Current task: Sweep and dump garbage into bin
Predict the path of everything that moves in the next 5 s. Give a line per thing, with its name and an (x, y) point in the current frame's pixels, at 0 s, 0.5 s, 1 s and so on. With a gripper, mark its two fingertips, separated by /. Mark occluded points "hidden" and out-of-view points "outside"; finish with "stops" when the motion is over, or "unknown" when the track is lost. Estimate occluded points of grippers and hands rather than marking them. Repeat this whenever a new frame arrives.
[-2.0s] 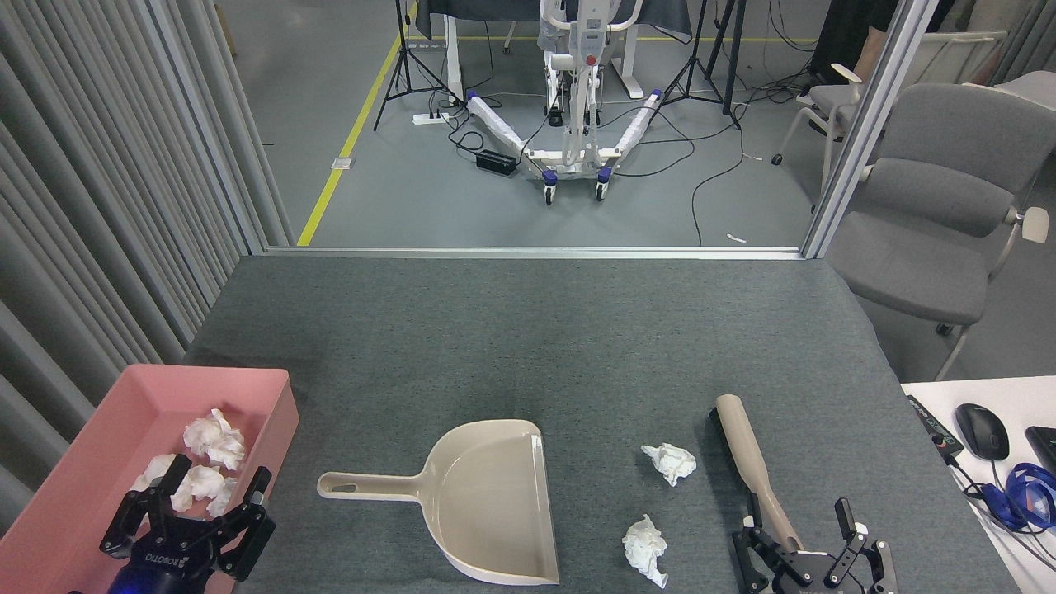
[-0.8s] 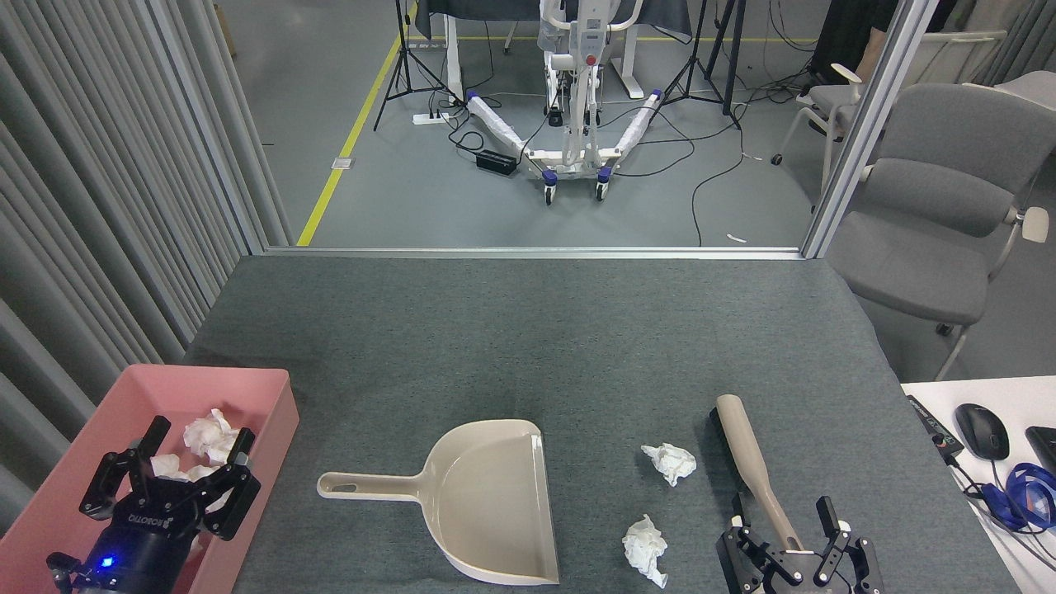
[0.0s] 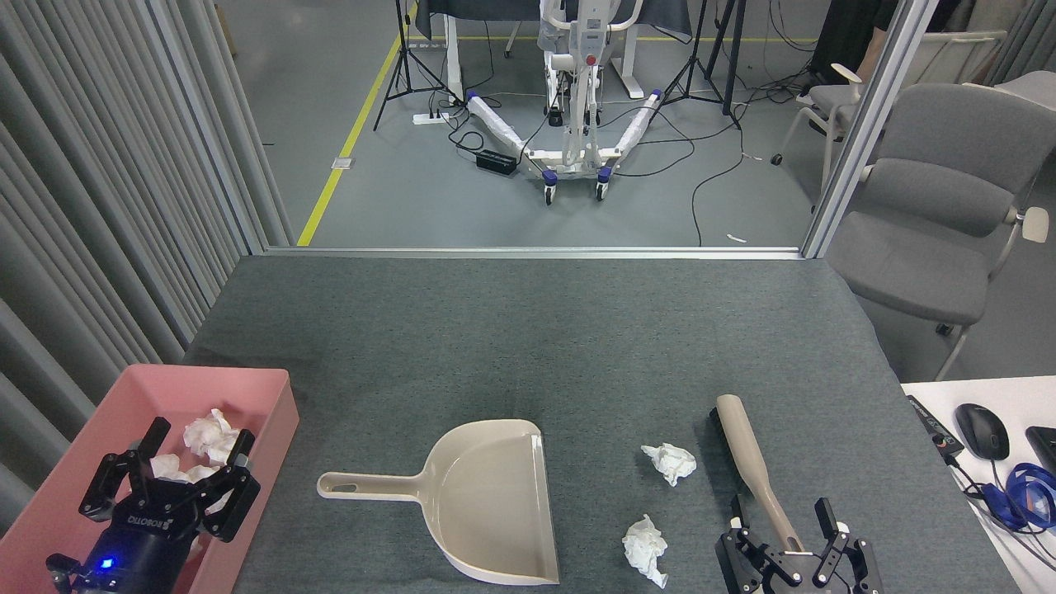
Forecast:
robot's left gripper: (168, 425)/(247, 435) (169, 422)/(248, 432) (172, 425)/(251, 435) (173, 425)/(251, 434) (168, 426)/(247, 434) (169, 426)/(248, 435) (171, 425)/(250, 434) (182, 443)/(258, 452) (184, 445)/(260, 453) (194, 443)/(270, 450) (200, 443)/(274, 449)
robot's right gripper: (818, 497)/(740, 494) (818, 497)/(740, 494) (818, 496)/(739, 493) (817, 496)/(739, 493) (817, 497)/(739, 494) (817, 497)/(739, 494) (834, 513)/(755, 508) (840, 540)/(763, 532) (832, 537)/(757, 529) stops

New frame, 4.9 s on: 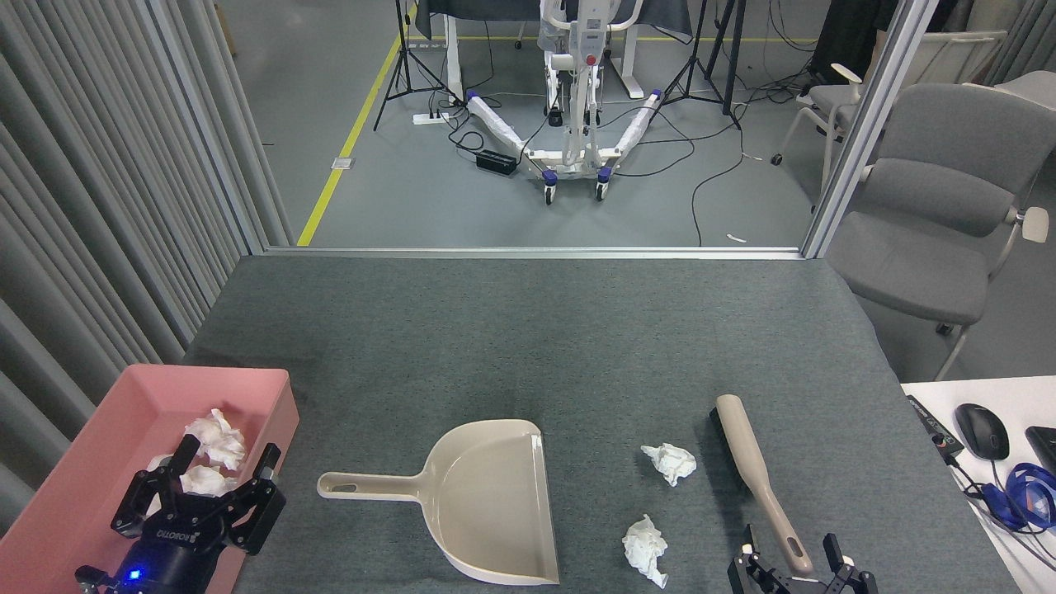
beige hand brush: (752, 469) (752, 469) (760, 465) (769, 493) (700, 517) (626, 528) (563, 515) (521, 506) (498, 498) (509, 480) (630, 464)
crumpled white paper ball: (670, 462) (670, 462) (670, 462) (667, 462) (642, 464) (582, 473) (515, 470) (473, 490) (462, 488) stops
crumpled white paper ball: (645, 549) (645, 549) (645, 549) (645, 549) (638, 551) (601, 556) (528, 550) (503, 546) (486, 543) (467, 540) (465, 538)
robot's left gripper: (199, 443)/(274, 449) (199, 442)/(274, 447) (198, 440)/(273, 445) (197, 435)/(272, 441) (197, 435)/(272, 441) (197, 436)/(271, 442) (262, 470)/(315, 464) (360, 495)/(399, 481) (362, 519)/(393, 488) (368, 503)/(394, 474) (363, 488)/(383, 461)
robot's right gripper: (826, 534)/(753, 526) (789, 520)/(783, 519) (781, 519)/(781, 519) (815, 567)/(815, 567) (726, 592)/(726, 592) outside (587, 588)/(587, 588) (548, 578)/(548, 578) (527, 570)/(527, 570) (536, 542)/(536, 542) (656, 522)/(656, 522)

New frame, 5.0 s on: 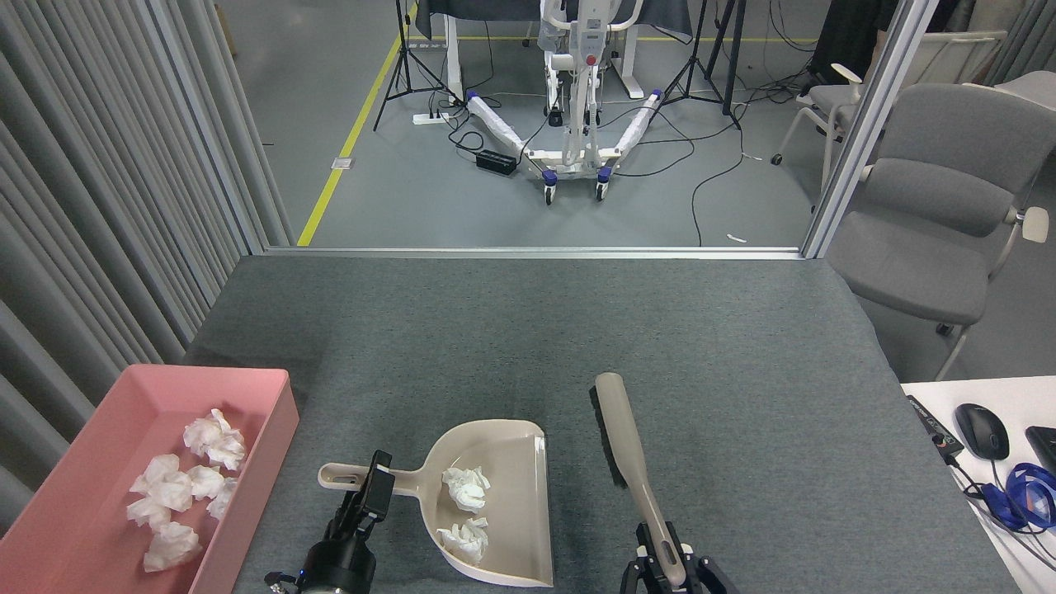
beige dustpan: (472, 498) (473, 497) (461, 476) (410, 437) (273, 405) (103, 417) (25, 416) (117, 386) (337, 433) (455, 474) (482, 492)
beige hand brush: (630, 464) (672, 476) (679, 485) (681, 485) (692, 478) stops
crumpled white paper ball: (465, 487) (467, 484) (454, 466) (406, 429) (269, 400) (112, 409) (122, 437) (158, 426) (165, 421) stops
crumpled white paper ball: (465, 538) (467, 537) (457, 519) (411, 482) (268, 453) (101, 467) (81, 540) (80, 560) stops
robot's left gripper: (363, 487)/(383, 461) (368, 463)/(368, 463) (351, 466)/(351, 466) (301, 428)/(301, 428) (105, 400)/(105, 400) outside outside outside (244, 406)/(244, 406) (350, 451)/(350, 451) (368, 472)/(368, 472)
robot's right gripper: (657, 522)/(657, 522) (705, 535)/(705, 535) (699, 546)/(699, 546) (700, 545)/(700, 545) (714, 533)/(714, 533) (720, 538)/(712, 538) (752, 547)/(689, 546) (756, 546)/(689, 545) (768, 546)/(693, 545) (786, 527)/(708, 524) (790, 526)/(713, 521)

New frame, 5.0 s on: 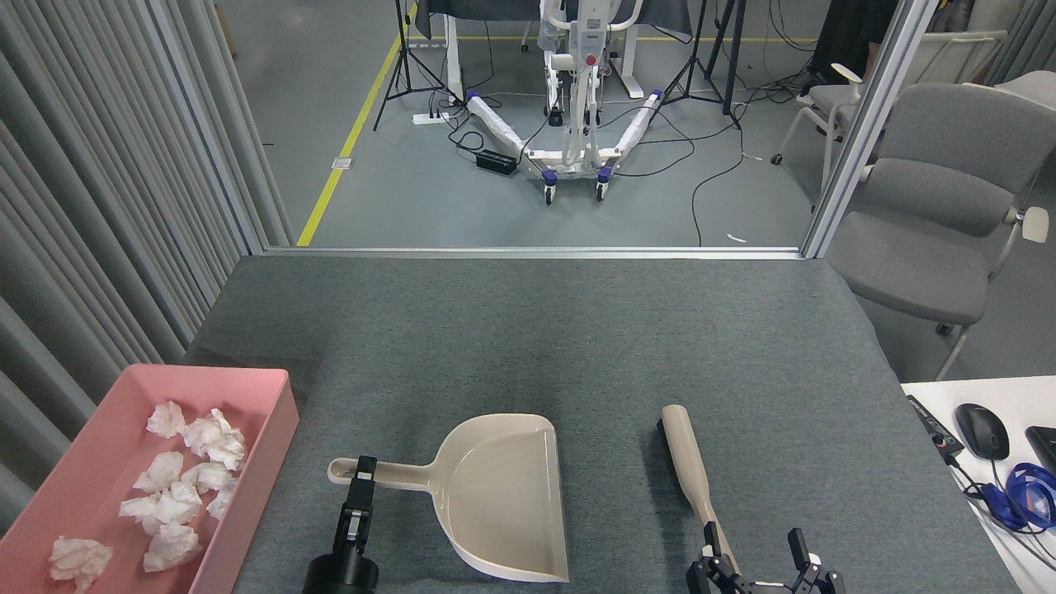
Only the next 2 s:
robot's left gripper: (369, 471)/(369, 471) (355, 504)/(365, 467) (336, 518)/(384, 493) (298, 493)/(371, 506) (206, 506)/(285, 515)

